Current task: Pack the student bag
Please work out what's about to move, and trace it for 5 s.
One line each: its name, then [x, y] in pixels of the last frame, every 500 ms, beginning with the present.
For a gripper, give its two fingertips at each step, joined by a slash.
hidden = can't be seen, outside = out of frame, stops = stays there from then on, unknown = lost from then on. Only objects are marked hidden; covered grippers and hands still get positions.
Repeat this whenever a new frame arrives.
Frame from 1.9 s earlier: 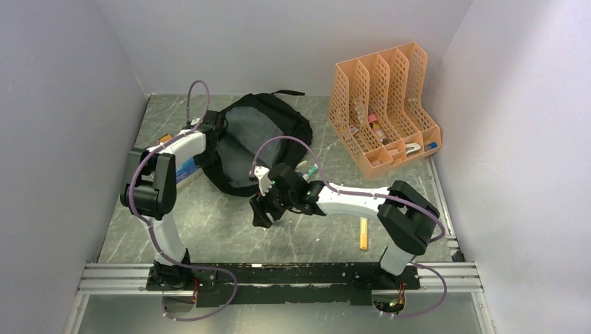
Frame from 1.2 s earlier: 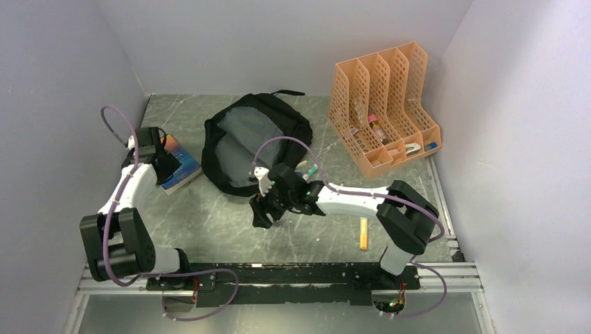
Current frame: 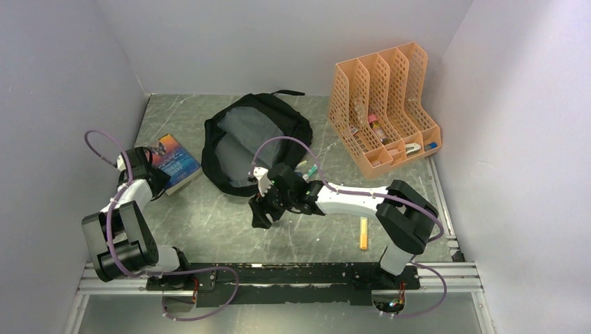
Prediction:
black backpack with grey lining: [256, 143] [256, 143] [256, 143] [256, 142] [258, 141] [258, 141] [258, 141] [258, 141] [258, 141] [260, 143] [268, 147]
robot's left gripper: [161, 187]/[166, 179] [166, 194]/[172, 185] [162, 190]/[165, 187] [168, 187]/[168, 187] [180, 197]/[183, 192] [170, 193]/[180, 179] [171, 199]/[180, 185] [170, 197]/[177, 182] stops
robot's right gripper: [253, 225]/[262, 212] [252, 224]/[261, 212] [252, 225]/[261, 212] [252, 225]/[261, 213] [251, 226]/[260, 214] [251, 226]/[260, 214] [238, 204]/[250, 191] [189, 159]/[203, 148] [202, 158]/[213, 154] [218, 158]/[227, 155] [244, 175]/[252, 170]

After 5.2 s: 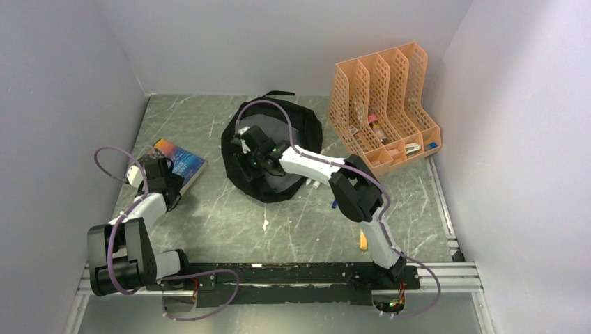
blue and orange paperback book: [173, 166] [173, 166] [173, 160] [172, 157] [172, 157] [172, 157] [172, 157] [173, 157] stops
robot's left gripper: [170, 196]/[177, 181] [170, 190]/[177, 175] [177, 181]/[179, 177] [180, 178]/[180, 178] [184, 193]/[186, 190] [183, 190]/[190, 176] [187, 183]/[191, 170] [184, 179]/[187, 166] [185, 179]/[188, 170] [185, 171]/[185, 171] [184, 175]/[184, 175]
robot's right gripper: [245, 177]/[255, 171] [214, 155]/[224, 148] [219, 164]/[229, 158] [225, 166]/[236, 159] [228, 167]/[239, 159] stops

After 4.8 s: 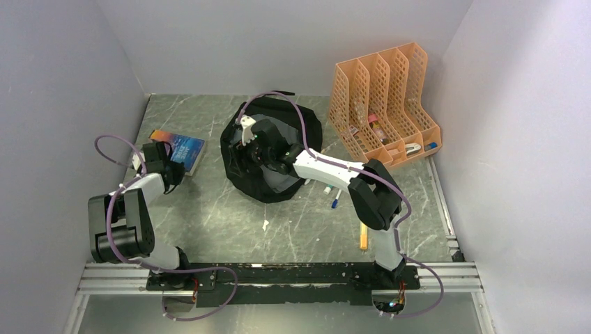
blue and orange paperback book: [174, 152] [174, 152] [174, 152] [174, 152] [173, 157] [172, 166] [173, 169] [173, 168] [175, 167] [177, 174] [181, 192]
robot's left gripper: [184, 171]/[184, 171] [183, 181]/[183, 181] [179, 141]/[187, 130] [171, 138]/[184, 130] [171, 141]/[185, 136] [183, 162]/[195, 158] [189, 173]/[205, 167] [162, 155]/[176, 145] [162, 139]/[174, 129] [167, 140]/[178, 133] [172, 162]/[183, 153]
robot's right gripper: [230, 169]/[242, 160] [231, 170]/[243, 161] [233, 171]/[245, 163] [236, 174]/[248, 166] [237, 175]/[249, 166] [239, 171]/[251, 163] stops

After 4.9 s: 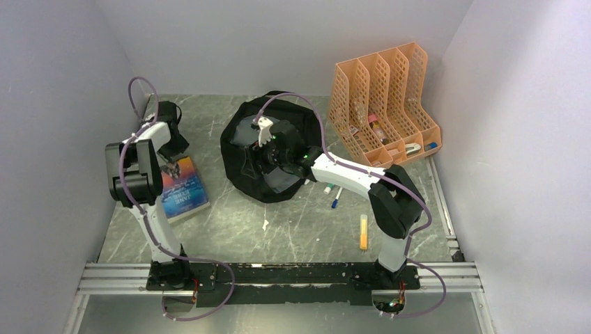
blue and orange paperback book: [180, 190] [183, 200] [184, 200] [186, 200] [187, 200] [204, 194] [208, 194] [209, 192] [211, 190] [213, 189] [218, 186]
robot's left gripper: [172, 161]/[183, 153] [172, 166]/[185, 156] [156, 195]/[172, 179] [152, 218]/[165, 201] [160, 200]/[171, 187] [180, 197]/[189, 186] [184, 198]/[194, 186] [188, 198]/[191, 193] [191, 195]/[194, 192] [192, 194]/[195, 190] [199, 196]/[202, 192]
robot's right gripper: [242, 171]/[254, 162] [241, 172]/[253, 164] [234, 179]/[246, 172] [232, 182]/[244, 175] [232, 183]/[243, 176] [227, 188]/[239, 183] [218, 189]/[232, 186] [220, 189]/[236, 187] [220, 187]/[235, 187] [222, 184]/[239, 184] [226, 180]/[244, 180]

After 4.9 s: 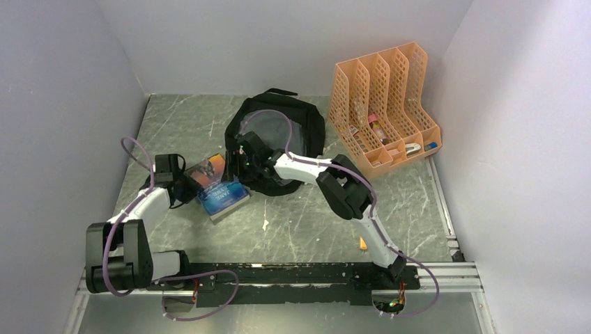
robot's left gripper: [198, 196]/[202, 190] [201, 195]/[205, 191] [202, 195]/[206, 191] [200, 193]/[204, 189] [200, 193]/[203, 189] [192, 190]/[196, 186] [190, 190]/[194, 185] stops
robot's right gripper: [225, 181]/[242, 181] [230, 181]/[245, 180] [230, 179]/[242, 182] [231, 178]/[239, 183] [229, 182]/[240, 184] [224, 181]/[230, 187] [223, 187]/[230, 192] [221, 185]/[226, 191] [220, 187]/[226, 192] [214, 186]/[227, 190] [214, 186]/[223, 190]

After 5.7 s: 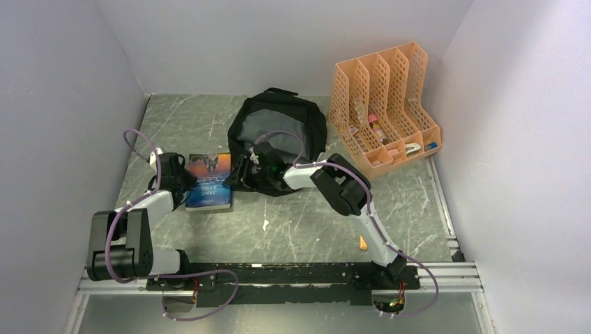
blue and orange paperback book: [209, 182] [217, 183] [218, 189] [217, 195] [217, 195] [218, 194] [223, 192] [225, 190] [225, 190] [222, 190] [218, 190]
robot's left gripper: [193, 183]/[197, 180] [201, 190]/[204, 188] [201, 194]/[210, 184] [204, 214]/[216, 203] [198, 213]/[211, 201] [206, 219]/[214, 210] [213, 213]/[216, 209] stops
robot's right gripper: [222, 184]/[228, 189] [231, 179]/[238, 183] [232, 178]/[240, 181] [227, 180]/[236, 181] [223, 181]/[235, 182] [222, 180]/[236, 180] [230, 185]/[245, 184] [234, 186]/[251, 184] [233, 187]/[250, 187] [232, 178]/[242, 182] [228, 175]/[237, 178]

